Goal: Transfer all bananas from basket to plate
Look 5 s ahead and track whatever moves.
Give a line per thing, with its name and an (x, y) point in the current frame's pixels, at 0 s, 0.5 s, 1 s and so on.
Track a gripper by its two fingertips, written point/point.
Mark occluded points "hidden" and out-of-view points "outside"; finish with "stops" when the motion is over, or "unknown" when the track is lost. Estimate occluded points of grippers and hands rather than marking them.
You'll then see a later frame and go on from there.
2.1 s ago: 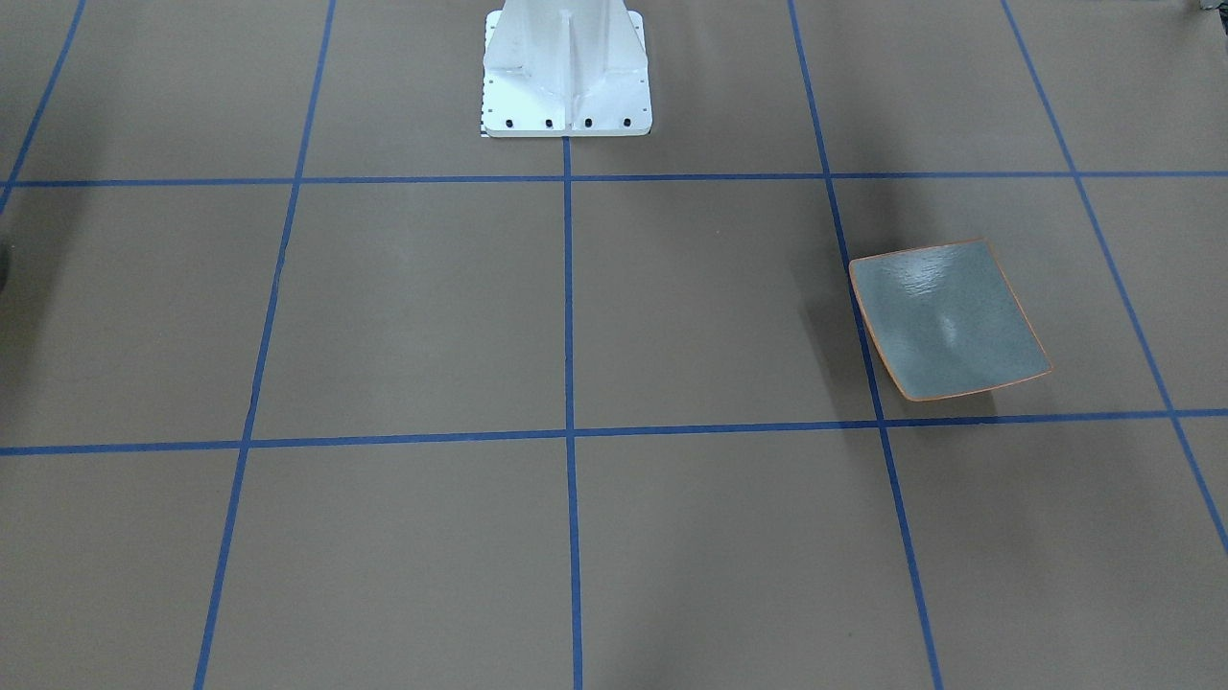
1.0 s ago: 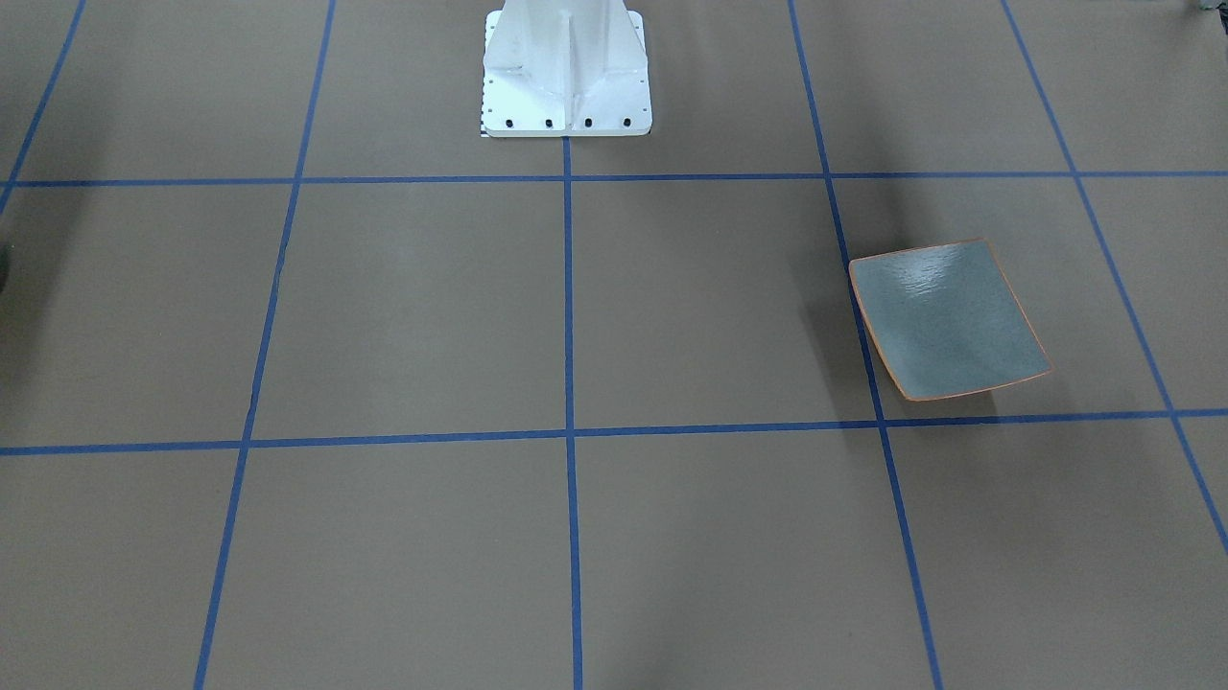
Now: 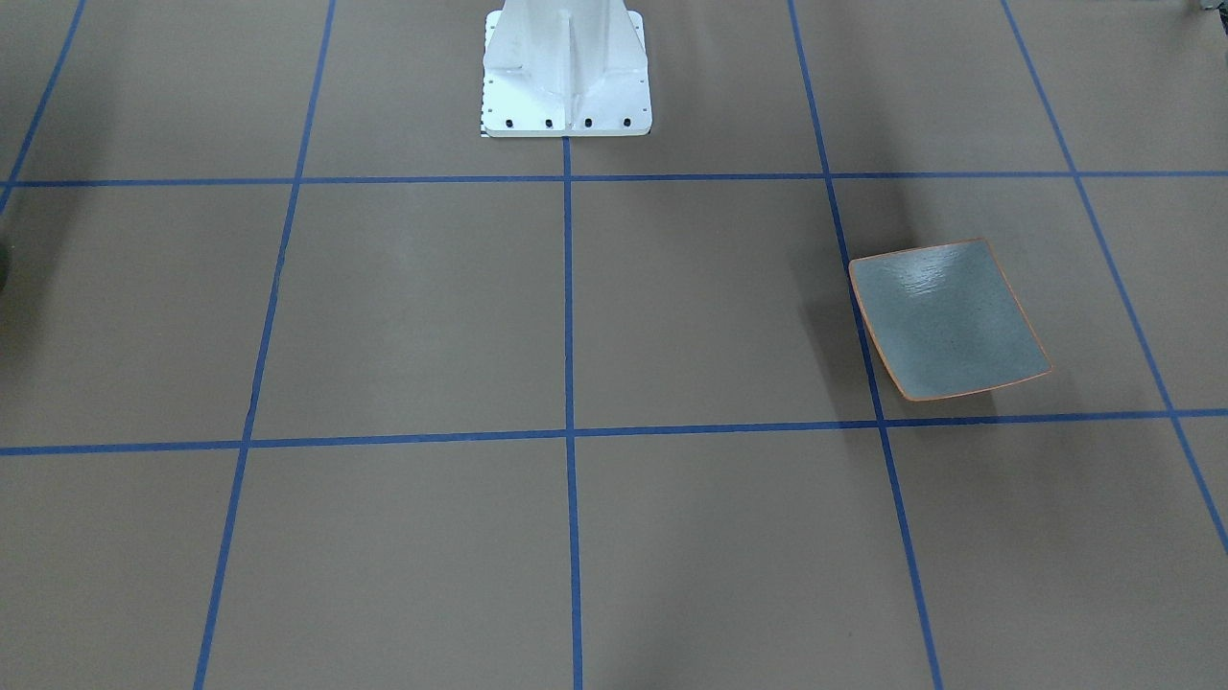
robot's left gripper: outside outside outside outside outside outside outside outside outside outside/(1175, 335) (1158, 365)/(1093, 366)
robot's right gripper: outside outside outside outside outside outside outside outside outside (1, 242)/outside (241, 237)/(207, 252)

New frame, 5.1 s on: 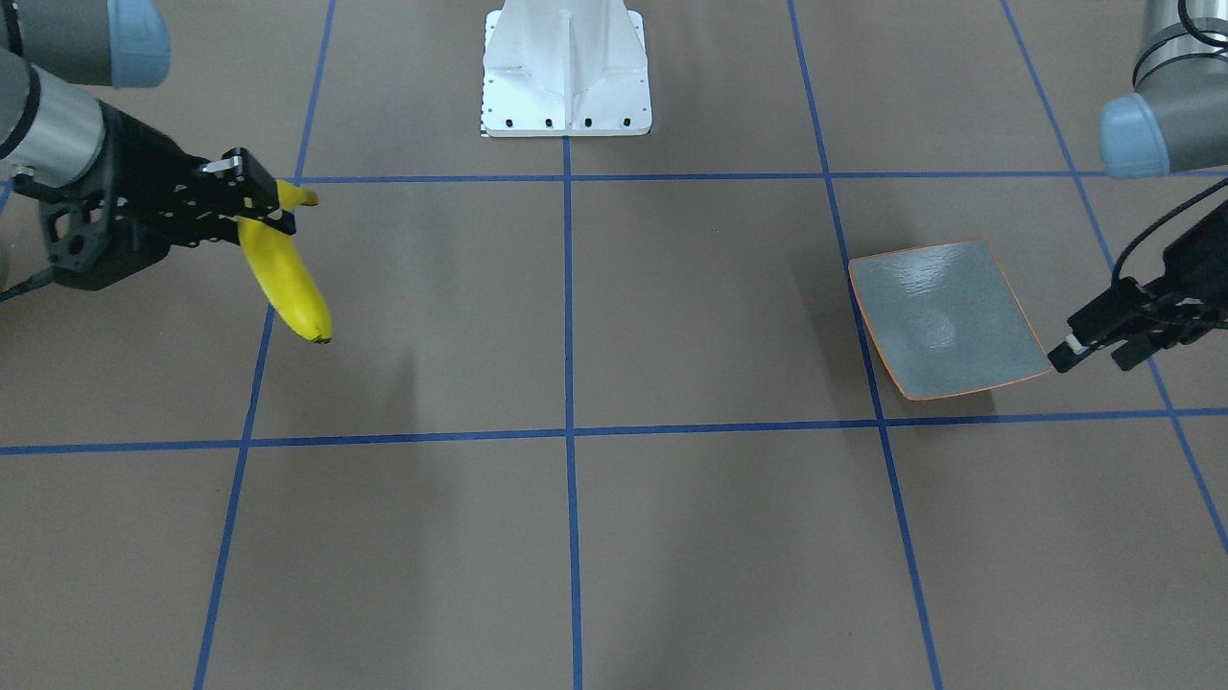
yellow banana: (284, 268) (354, 244) (424, 220) (452, 215) (481, 209) (509, 204) (519, 200) (527, 196) (529, 196) (531, 197) (579, 207)
robot's left gripper: (1119, 366)/(1058, 366) (919, 330)/(868, 324) (726, 255)/(677, 241) (654, 210)/(605, 189) (611, 204)/(559, 183) (576, 217)/(521, 197) (558, 223)/(502, 203) (548, 222)/(494, 206) (531, 218)/(491, 207) (523, 218)/(497, 212) (525, 220)/(500, 214)
robot's right gripper: (289, 229)/(256, 244) (383, 196)/(351, 215) (428, 179)/(397, 203) (498, 176)/(469, 201) (508, 175)/(478, 199) (515, 168)/(486, 191) (525, 158)/(496, 182) (528, 155)/(500, 179) (530, 153)/(501, 178) (530, 154)/(502, 178) (542, 131)/(487, 176)

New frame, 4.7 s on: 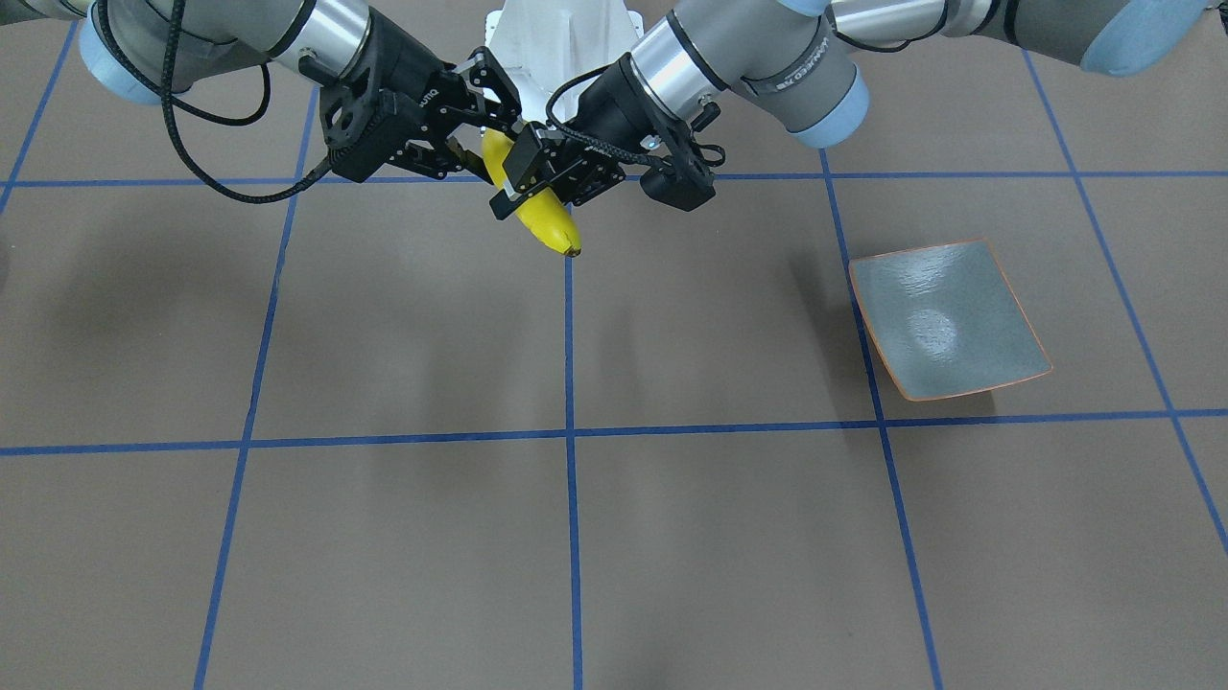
yellow banana: (531, 197) (610, 214) (689, 230) (769, 245) (857, 258) (935, 272) (959, 294) (969, 309) (961, 315) (953, 321) (947, 326)
robot's left gripper: (524, 218)/(498, 212) (532, 227)/(507, 222) (625, 263)/(600, 268) (777, 272)/(755, 281) (881, 278)/(854, 290) (959, 298)/(928, 311) (992, 316)/(961, 330) (999, 329)/(967, 344) (1021, 329)/(951, 359) (1065, 324)/(986, 350) (1061, 317)/(982, 341)
robot's right gripper: (533, 150)/(500, 178) (537, 125)/(478, 175) (445, 119)/(388, 170) (343, 141)/(289, 185) (329, 160)/(274, 199) (326, 170)/(272, 208) (319, 185)/(264, 221) (313, 191)/(259, 226) (301, 194)/(247, 230) (161, 232)/(109, 265) outside

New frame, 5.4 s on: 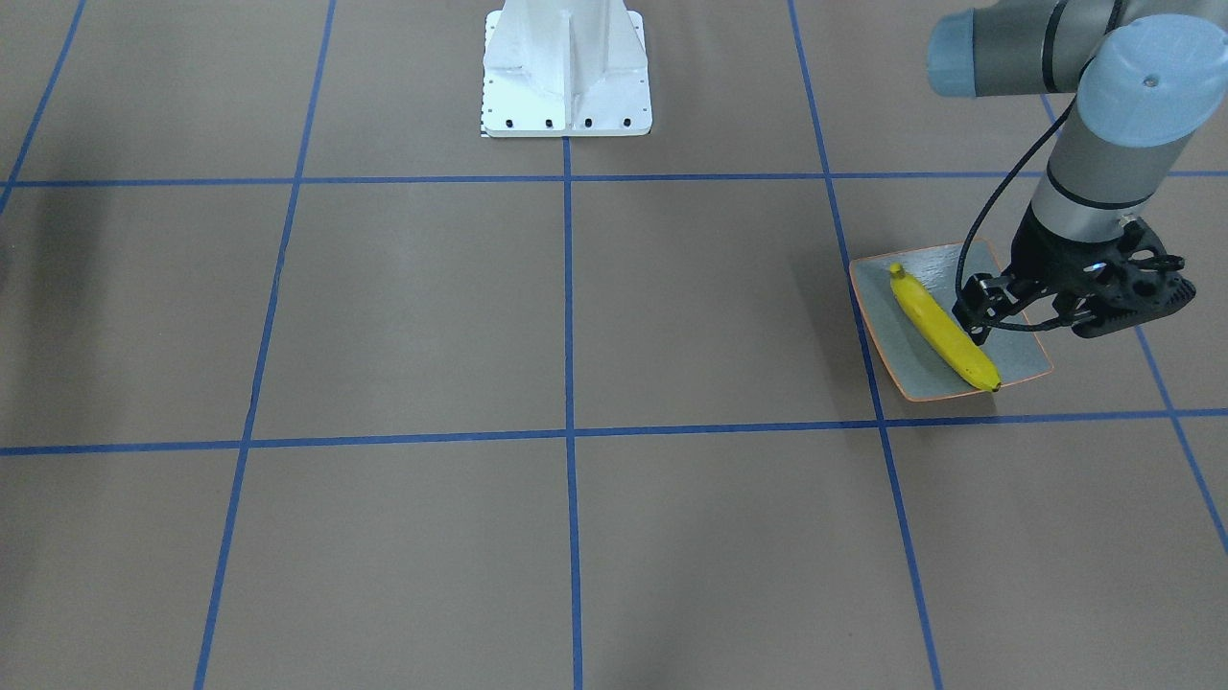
robot's left gripper: (1056, 314)/(977, 338) (1041, 316)/(962, 340) (1019, 319)/(941, 342) (999, 319)/(921, 341) stops

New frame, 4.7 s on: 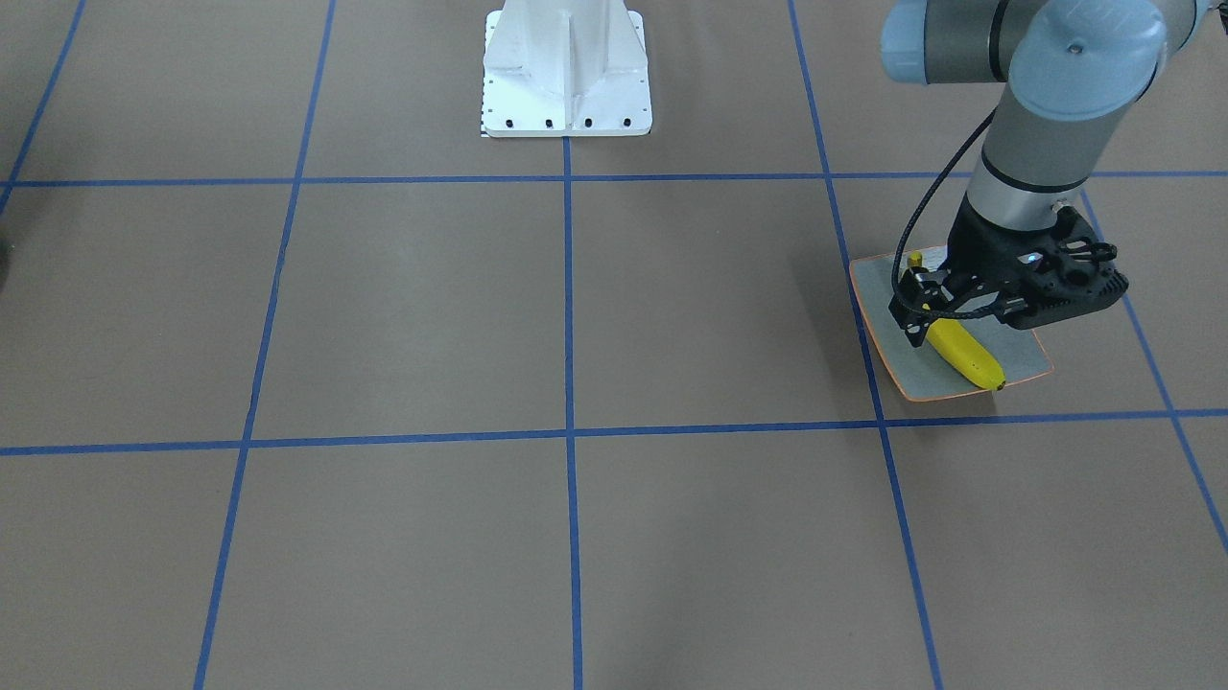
curved yellow banana: hidden hidden hidden hidden (224, 381) (301, 341) (407, 285) (512, 229) (558, 205) stops
robot's left gripper: (995, 319)/(915, 339) (994, 319)/(914, 339) (992, 318)/(913, 338) (985, 317)/(904, 336) (927, 315)/(851, 328) (819, 295)/(754, 298) (732, 258)/(676, 252) (677, 234)/(623, 219) (643, 228)/(589, 212) (630, 234)/(575, 221) (616, 231)/(560, 217)
robot's right gripper: outside outside outside outside (175, 362)/(137, 370) (386, 282)/(352, 292) (486, 232)/(454, 243) (544, 188)/(512, 203) (561, 174)/(529, 191) stops

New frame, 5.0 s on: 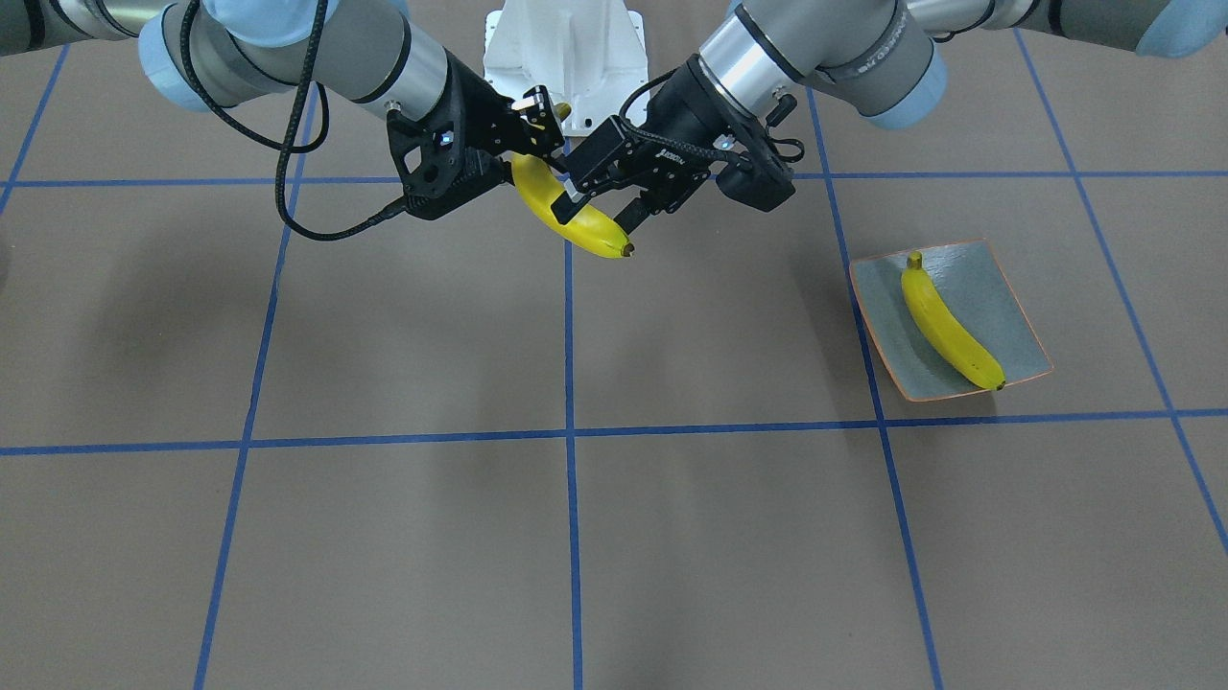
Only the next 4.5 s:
curved yellow banana: (562, 201) (562, 201) (562, 201) (562, 201) (562, 201) (569, 212) (578, 223) (697, 250) (802, 275) (876, 295)
robot's left gripper: (616, 231)/(560, 217) (605, 232)/(550, 220) (594, 229)/(544, 219) (575, 229)/(546, 223) (573, 227)/(544, 222) (576, 232)/(548, 228) (592, 256)/(565, 255) (693, 286)/(669, 292) (822, 303)/(799, 311) (901, 319)/(873, 329)
robot's right gripper: (563, 169)/(532, 186) (563, 168)/(532, 185) (564, 168)/(532, 185) (564, 168)/(532, 185) (568, 167)/(529, 190) (576, 151)/(512, 190) (566, 143)/(502, 184) (485, 157)/(423, 196) (436, 188)/(375, 220) (430, 202)/(369, 231)

